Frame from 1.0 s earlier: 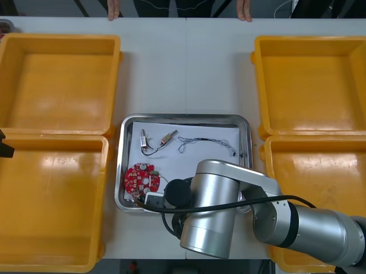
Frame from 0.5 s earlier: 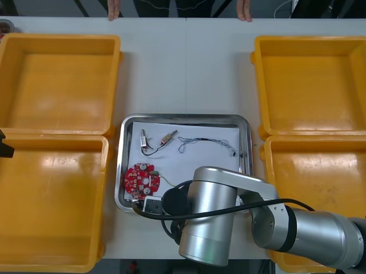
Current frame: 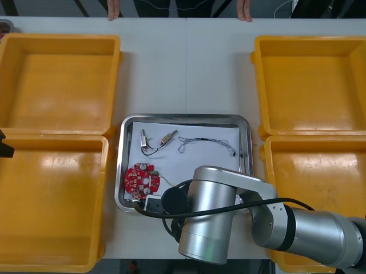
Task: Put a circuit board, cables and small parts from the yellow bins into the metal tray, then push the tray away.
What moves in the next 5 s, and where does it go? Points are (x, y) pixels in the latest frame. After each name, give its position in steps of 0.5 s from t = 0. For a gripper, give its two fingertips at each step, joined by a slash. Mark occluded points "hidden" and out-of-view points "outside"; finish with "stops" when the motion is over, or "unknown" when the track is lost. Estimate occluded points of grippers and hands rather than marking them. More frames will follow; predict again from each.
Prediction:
metal tray with circuit board and cables: (185, 163) (187, 163) (187, 160) (185, 154) (183, 145) (183, 133) (187, 121) (190, 108) (190, 97) (189, 87) (191, 74)
robot's right gripper: (187, 221)/(189, 201) (185, 214)/(186, 207) (184, 209)/(185, 203) (185, 202)/(185, 196) (185, 194)/(185, 188) (186, 179)/(186, 174) (191, 163)/(191, 158) (193, 150)/(193, 145) (190, 137)/(190, 133) (191, 126)/(192, 122) (193, 111)/(193, 107)

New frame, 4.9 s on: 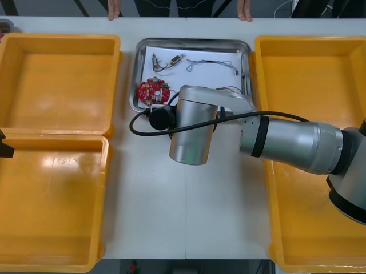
metal tray with circuit board and cables: (192, 76) (191, 67) (191, 62) stops
robot's right gripper: (193, 113)/(193, 109) (190, 102)/(190, 99) (188, 96)/(189, 92) (188, 99)/(189, 87) (192, 101)/(195, 83) (208, 121)/(217, 103) (229, 114)/(248, 102) (299, 136)/(321, 130) (353, 156)/outside (355, 171)/outside (354, 173)/outside

